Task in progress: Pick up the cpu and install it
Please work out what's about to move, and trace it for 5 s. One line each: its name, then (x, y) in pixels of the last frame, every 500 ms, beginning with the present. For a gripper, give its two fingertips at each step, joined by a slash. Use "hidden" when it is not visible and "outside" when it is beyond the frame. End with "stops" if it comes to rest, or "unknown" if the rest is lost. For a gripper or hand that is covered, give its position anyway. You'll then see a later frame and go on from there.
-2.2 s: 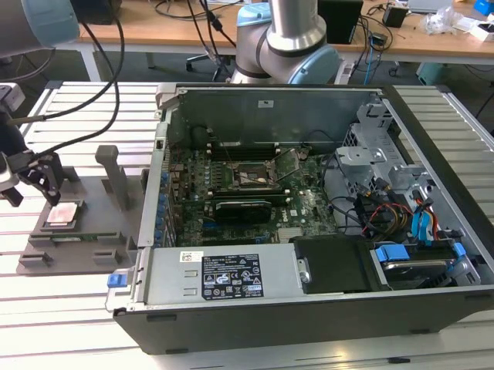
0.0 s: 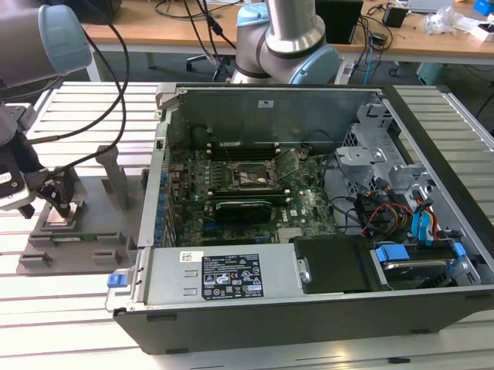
gripper: (67, 217)/(33, 218) (72, 217)/(38, 219) (80, 217)/(46, 218) (81, 216)/(47, 218) (78, 217)/(45, 219) (75, 218)/(48, 219) stops

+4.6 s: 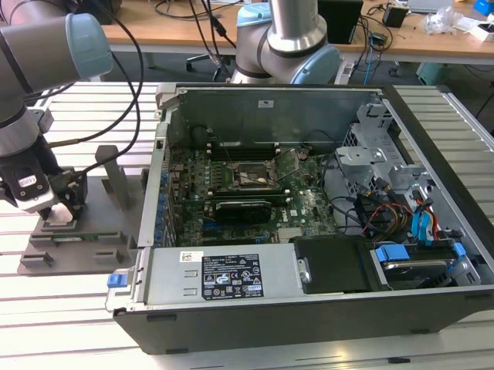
silver square CPU: (62, 214) (61, 213) (58, 209) (54, 205) (51, 200) (47, 197) (44, 193) (41, 188) (38, 184) (35, 180) (31, 176)
gripper: (77, 218)/(51, 219) (77, 216)/(50, 218) (75, 213)/(48, 214) (73, 209)/(45, 211) (70, 205)/(42, 206) (68, 200)/(38, 201) (65, 197)/(36, 198) (64, 194)/(34, 195) (62, 191)/(31, 192) (59, 186)/(28, 187) (55, 180)/(24, 181)

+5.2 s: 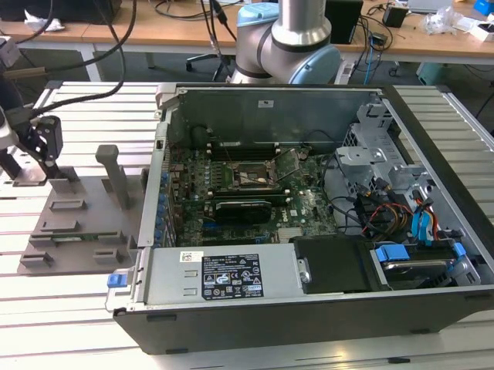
silver square CPU: (30, 174) (25, 166) (19, 158) (14, 149) (8, 140) (3, 130) (1, 121) (0, 112) hidden hidden hidden
gripper: (54, 178)/(22, 179) (50, 171)/(17, 172) (46, 164)/(12, 165) (42, 157)/(7, 158) (34, 146)/outside (29, 137)/outside (25, 129)/outside (18, 119)/outside (12, 109)/outside (5, 97)/outside outside

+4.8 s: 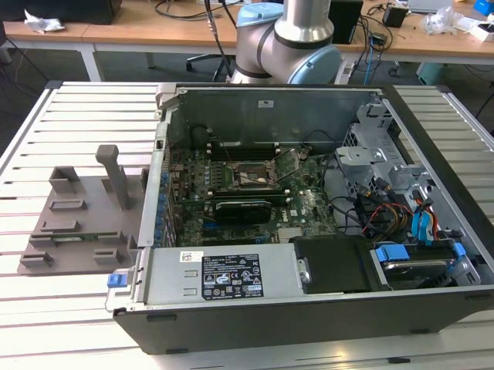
gripper: (1, 91)/outside outside outside outside outside outside outside outside outside outside (5, 61)/outside

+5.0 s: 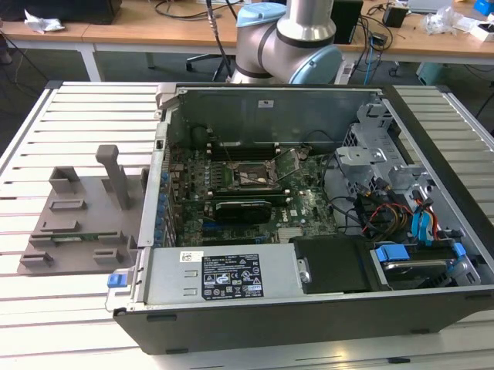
silver square CPU: hidden hidden hidden hidden hidden (0, 67) (1, 68) (6, 71) (13, 75) (23, 81) (33, 86)
gripper: (5, 61)/outside (10, 67)/outside (13, 70)/outside (16, 72)/outside (19, 74)/outside (21, 76)/outside (27, 79)/outside (35, 82)/outside (45, 84)/(3, 84) (57, 89)/(16, 89) (69, 96)/(29, 96)

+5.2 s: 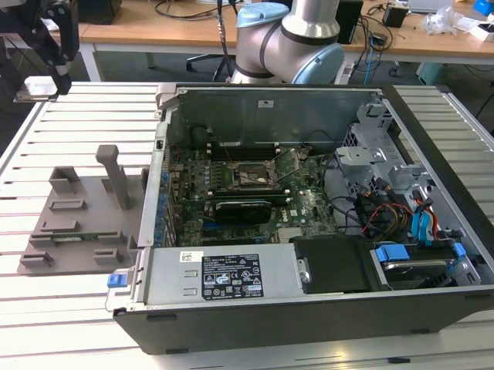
silver square CPU: (37, 89) (44, 90) (51, 92) (58, 93) (68, 94) (83, 95) (97, 95) (112, 95) (126, 96) (140, 96) (154, 96)
gripper: (70, 97)/(30, 98) (73, 98)/(33, 101) (80, 100)/(40, 102) (87, 101)/(48, 103) (94, 101)/(55, 103) (106, 101)/(69, 104) (119, 102)/(82, 104) (137, 102)/(101, 104) (150, 102)/(115, 105) (160, 102)/(125, 105) (175, 102)/(141, 105)

